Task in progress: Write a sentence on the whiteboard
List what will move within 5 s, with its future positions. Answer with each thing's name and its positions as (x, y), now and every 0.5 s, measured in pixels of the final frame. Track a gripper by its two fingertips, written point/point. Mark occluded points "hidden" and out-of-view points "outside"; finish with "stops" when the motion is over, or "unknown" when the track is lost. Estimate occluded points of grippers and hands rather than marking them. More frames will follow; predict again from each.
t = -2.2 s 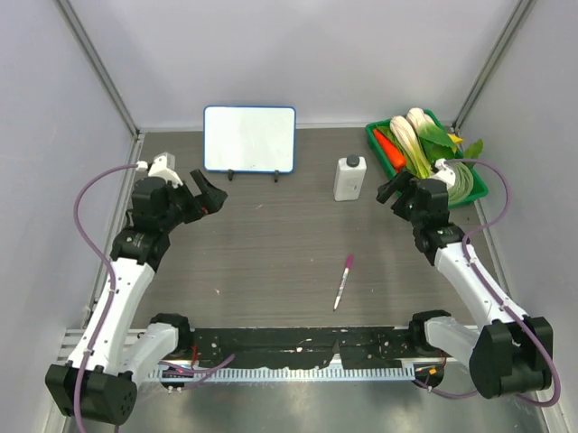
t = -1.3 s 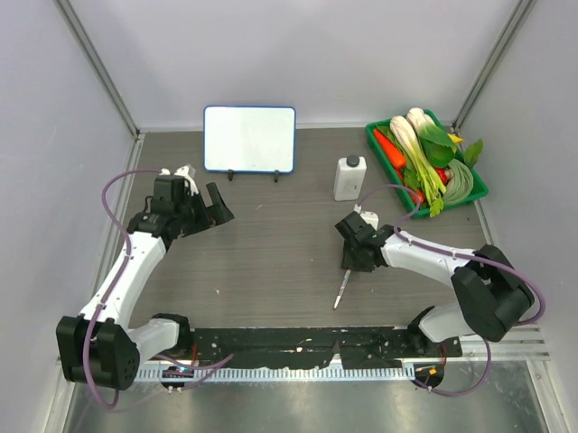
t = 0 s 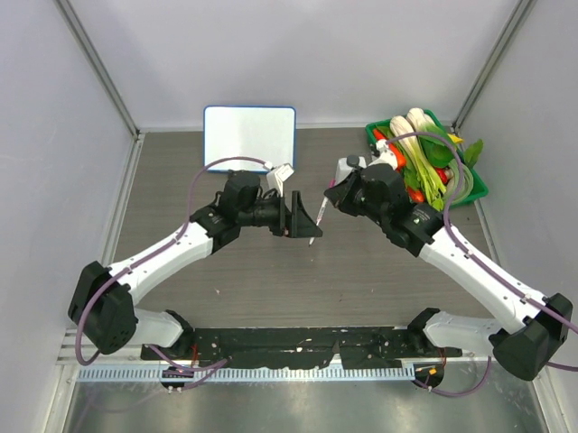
white marker with magenta cap: (321, 212) (315, 207) (310, 202) (307, 201) (306, 206) (307, 209) (307, 211) (306, 214) (306, 215) (312, 213) (325, 208)
robot's left gripper: (308, 230)/(322, 231) (321, 234)/(322, 234) (307, 219)/(308, 219) (299, 232)/(299, 233) (298, 237)/(299, 238) (297, 238)/(298, 239) (297, 238)/(298, 239) (297, 240)/(297, 241) (297, 241)/(298, 242) (293, 236)/(300, 245) (262, 211)/(284, 216)
robot's right gripper: (328, 194)/(329, 194) (328, 191)/(335, 194) (308, 199)/(333, 202) (296, 209)/(303, 206) (293, 223)/(295, 222) (294, 224)/(294, 223) (295, 224)/(296, 223) (295, 223)/(297, 221) (294, 224)/(295, 222) (293, 223)/(294, 223) (305, 221)/(307, 220)

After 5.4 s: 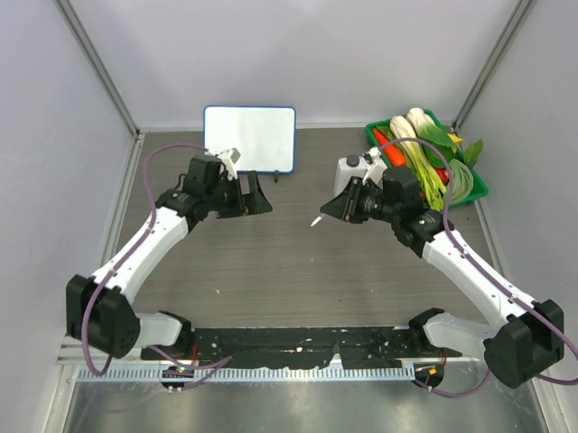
white marker with magenta cap: (334, 204) (334, 204) (336, 202) (339, 199) (340, 199) (340, 199) (343, 197) (347, 202) (351, 209) (353, 211) (355, 215)
blue-framed whiteboard: (249, 139) (249, 139) (249, 139) (249, 139) (249, 139) (249, 146) (251, 173) (264, 206) (282, 235) (288, 240) (293, 244)
robot's left gripper: (244, 211)/(271, 207) (229, 207)/(260, 205) (230, 186)/(258, 184) (225, 180)/(243, 180) (230, 176)/(237, 176) (231, 182)/(235, 182) (237, 217)/(241, 217) (251, 252)/(256, 252) (268, 285)/(273, 285) (277, 292)/(285, 292) (278, 301)/(309, 301)
robot's right gripper: (322, 210)/(325, 210) (324, 211)/(326, 211) (324, 210)/(327, 210) (327, 207)/(330, 208) (328, 207)/(331, 208) (329, 207)/(331, 207) (332, 204)/(335, 205) (336, 207)/(339, 207) (339, 212)/(342, 212) (343, 215)/(345, 216) (344, 217)/(347, 217)

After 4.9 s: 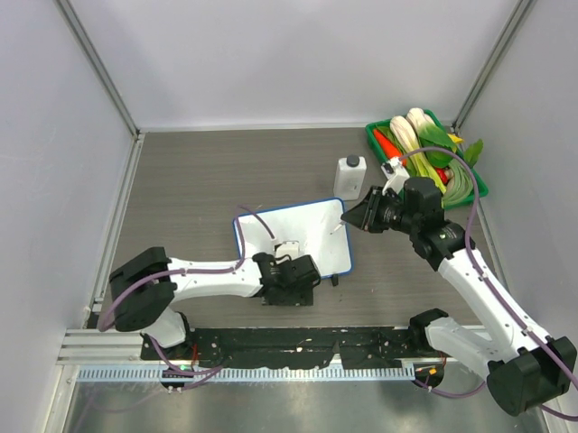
white marker with magenta cap: (355, 214) (358, 224) (359, 227) (350, 209) (346, 201) (334, 198) (334, 204) (333, 205) (331, 209) (330, 213) (328, 218)
robot's left gripper: (278, 301)/(307, 301) (278, 281)/(311, 288) (264, 239)/(294, 243) (217, 199)/(239, 189) (220, 233)/(240, 219) (231, 243)/(245, 231) (238, 236)/(247, 229) (246, 241)/(255, 236) stops
robot's right gripper: (344, 216)/(346, 216) (348, 229)/(350, 229) (349, 234)/(351, 234) (340, 209)/(342, 209) (336, 202)/(338, 202) (324, 199)/(326, 199) (324, 206)/(326, 207) (323, 206)/(325, 207) (320, 209)/(322, 209) (323, 215)/(324, 215) (319, 219)/(320, 219)

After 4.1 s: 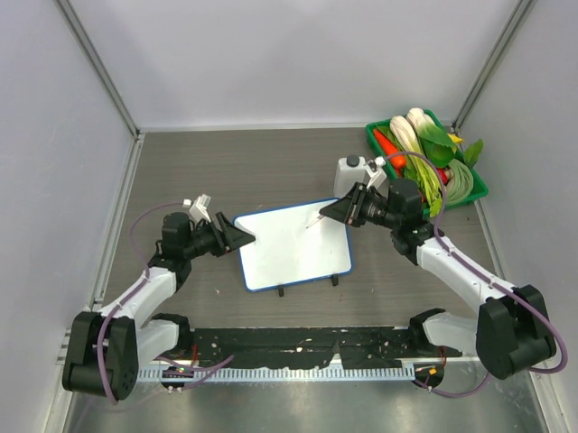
white marker with magenta cap: (331, 210) (330, 214) (327, 218) (322, 217) (322, 213) (316, 212) (311, 210) (306, 209) (297, 210) (287, 212) (284, 212)
robot's left gripper: (245, 241)/(254, 237) (243, 241)/(252, 237) (243, 241)/(252, 237) (243, 241)/(252, 237) (243, 242)/(252, 237) (243, 242)/(252, 238) (242, 243)/(251, 239) (242, 250)/(250, 246) (244, 251)/(250, 249) stops
robot's right gripper: (321, 211)/(323, 212) (322, 216)/(324, 216) (316, 221)/(318, 221) (311, 220)/(313, 220) (310, 217)/(312, 217) (307, 217)/(309, 216) (303, 211)/(305, 210) (295, 214)/(297, 214) (284, 216)/(287, 215) (271, 217)/(274, 216) (270, 206)/(273, 205)

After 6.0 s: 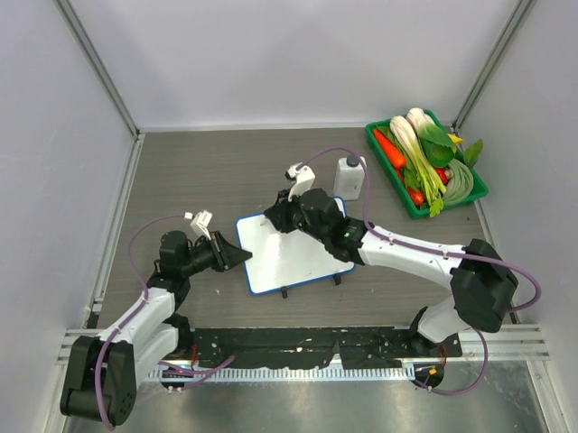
white marker with magenta cap: (282, 211) (278, 214) (280, 219) (282, 220) (281, 224) (279, 224) (278, 218) (281, 216) (284, 216) (287, 218) (287, 220)
robot's right gripper: (267, 212)/(270, 211) (262, 217)/(265, 215) (265, 221)/(268, 220) (268, 223)/(271, 222) (266, 227)/(270, 225) (263, 228)/(267, 226) (262, 224)/(265, 222) (269, 216)/(272, 215) (271, 218)/(274, 217) stops

